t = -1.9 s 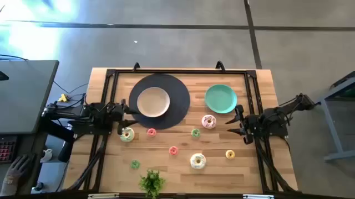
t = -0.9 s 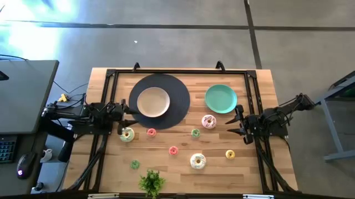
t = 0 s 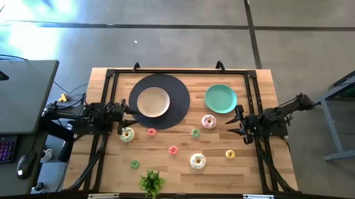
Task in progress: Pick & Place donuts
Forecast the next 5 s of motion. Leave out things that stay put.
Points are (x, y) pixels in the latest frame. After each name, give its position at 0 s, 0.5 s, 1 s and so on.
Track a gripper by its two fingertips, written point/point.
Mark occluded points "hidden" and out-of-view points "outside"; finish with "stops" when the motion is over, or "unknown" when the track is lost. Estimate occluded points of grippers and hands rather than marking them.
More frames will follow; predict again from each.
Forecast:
robot's left gripper: (140, 115)/(139, 122) (140, 112)/(140, 120) (140, 111)/(140, 119) (140, 115)/(139, 123) (133, 110)/(133, 116) (134, 123)/(134, 129) (126, 131)/(126, 137) (123, 132)/(124, 139) (126, 133)/(126, 141) (131, 136)/(130, 143) (131, 138)/(130, 141)
robot's right gripper: (227, 130)/(225, 124) (227, 130)/(225, 124) (227, 130)/(225, 124) (227, 130)/(225, 124) (227, 129)/(225, 123) (226, 128)/(225, 122) (225, 118)/(226, 112) stops

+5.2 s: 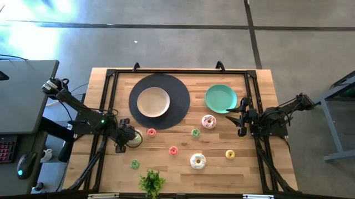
large green donut: (134, 137) (141, 111) (144, 100) stops
large pink donut: (209, 122) (209, 122) (209, 122) (209, 122) (209, 122) (209, 121) (209, 120) (203, 119) (180, 105) (161, 96) (156, 97)
robot's left gripper: (134, 138)/(134, 138) (139, 112)/(139, 112) (143, 103)/(143, 103) (144, 101)/(145, 103) (148, 96)/(150, 102) (157, 81)/(160, 87) (156, 85)/(159, 92) (157, 85)/(159, 92) (159, 77)/(161, 84) (153, 79)/(155, 86) (152, 81)/(153, 88)
robot's right gripper: (225, 117)/(226, 111) (225, 115)/(226, 109) (225, 115)/(226, 109) (224, 112)/(226, 107) (219, 116)/(221, 111) (208, 131)/(209, 126) (205, 125)/(207, 121) (203, 122)/(203, 122) (176, 104)/(176, 103) (157, 95)/(157, 95) (155, 98)/(156, 97)

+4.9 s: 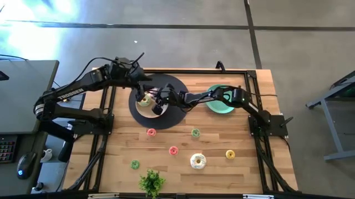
large white and blue donut: (198, 161) (198, 161) (198, 161) (198, 161) (198, 161) (198, 162) (199, 166) (199, 166) (184, 155) (165, 118) (155, 101)
robot's left gripper: (152, 81)/(154, 88) (152, 82)/(154, 89) (153, 85)/(154, 92) (153, 88)/(153, 95) stops
robot's right gripper: (153, 97)/(154, 96) (152, 101)/(154, 97) (161, 101)/(163, 94) (186, 115)/(188, 107) (200, 149)/(202, 141) (200, 159)/(202, 153) (201, 164)/(201, 157) (200, 165)/(200, 158) (193, 159)/(193, 157) (164, 102)/(165, 101) (157, 104)/(157, 103)

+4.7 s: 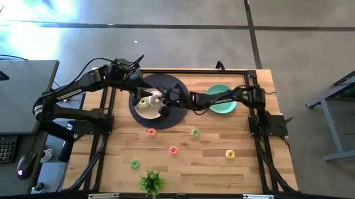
large white and blue donut: (156, 98) (155, 103) (154, 107) stops
small green donut: (195, 133) (195, 133) (195, 133) (195, 133) (195, 133) (195, 133) hidden hidden hidden (216, 89) (218, 90)
robot's right gripper: (159, 98)/(159, 98) (157, 103)/(158, 101) (156, 106)/(158, 101) (165, 106)/(166, 100) (193, 133)/(195, 128) (198, 131)/(200, 127) (196, 133)/(197, 131) (207, 109)/(207, 109) (217, 91)/(217, 91) (216, 91)/(217, 90) (214, 93)/(217, 91)

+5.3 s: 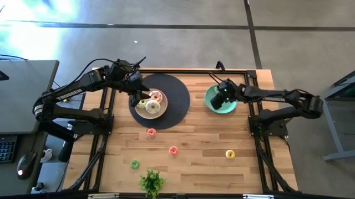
small yellow donut: (230, 154) (230, 154) (230, 154) (230, 154) (230, 154) hidden hidden hidden (230, 156) (209, 125) hidden
robot's right gripper: (214, 98)/(217, 96) (221, 136)/(222, 133) (230, 153)/(229, 149) (227, 153)/(227, 149) (231, 156)/(230, 152) (234, 159)/(233, 154) (234, 157)/(233, 153) (238, 161)/(236, 157) (230, 158)/(230, 156) (210, 126)/(210, 125) (215, 95)/(215, 95)

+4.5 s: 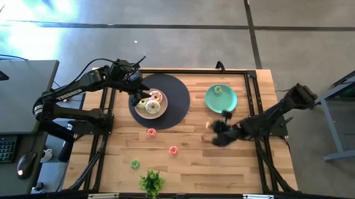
small yellow donut: (209, 125) hidden hidden hidden hidden (213, 93) (213, 93) (213, 93) (213, 93) (213, 93) hidden
robot's left gripper: (149, 90)/(151, 96) (149, 90)/(151, 96) (149, 90)/(150, 97) (149, 90)/(151, 97) (150, 90)/(151, 96) (152, 91)/(153, 97) (152, 92)/(153, 98) (151, 92)/(153, 98) (145, 110)/(144, 116) (141, 127)/(139, 131) (139, 128)/(138, 132)
robot's right gripper: (210, 126)/(210, 125) (215, 95)/(215, 95) (213, 93)/(213, 92) (211, 93)/(214, 91) (191, 113)/(192, 109) (172, 152)/(172, 145) (172, 151)/(172, 144) (174, 149)/(174, 144) (179, 134)/(179, 133) (209, 105)/(209, 105) (213, 99)/(214, 99)

